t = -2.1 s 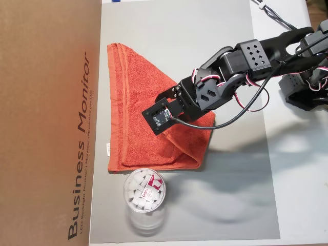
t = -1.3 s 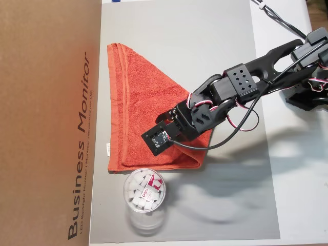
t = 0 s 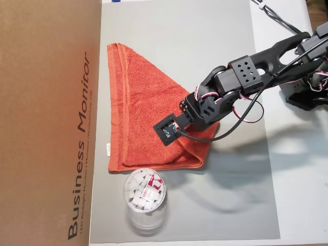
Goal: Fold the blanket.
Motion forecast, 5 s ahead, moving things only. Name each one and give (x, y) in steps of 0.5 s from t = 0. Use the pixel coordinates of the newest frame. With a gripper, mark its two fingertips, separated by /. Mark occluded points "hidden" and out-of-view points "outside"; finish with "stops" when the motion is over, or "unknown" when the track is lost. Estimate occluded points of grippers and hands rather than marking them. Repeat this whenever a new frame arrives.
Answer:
orange towel: (154, 118) (150, 114) (147, 109) (145, 103) (142, 96) (140, 91) (138, 87) (136, 82) stops
gripper: (184, 129)/(183, 128) (184, 133)/(183, 131) (166, 98)/(165, 96) (148, 60)/(147, 58) (128, 43)/(128, 41) (119, 31)/(119, 30) (118, 22)/(119, 21) (120, 21)/(120, 20) (118, 23)/(118, 22) (116, 22)/(122, 15) (112, 12)/(120, 2)

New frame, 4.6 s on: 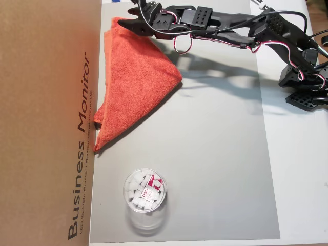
gripper: (117, 21)/(125, 12) (111, 10)/outside (118, 1)/outside outside outside (170, 12)/(170, 12) (181, 37)/(181, 37) (198, 53)/(198, 53) (213, 67)/(213, 67) (223, 75)/(223, 75) (233, 81)/(233, 81)

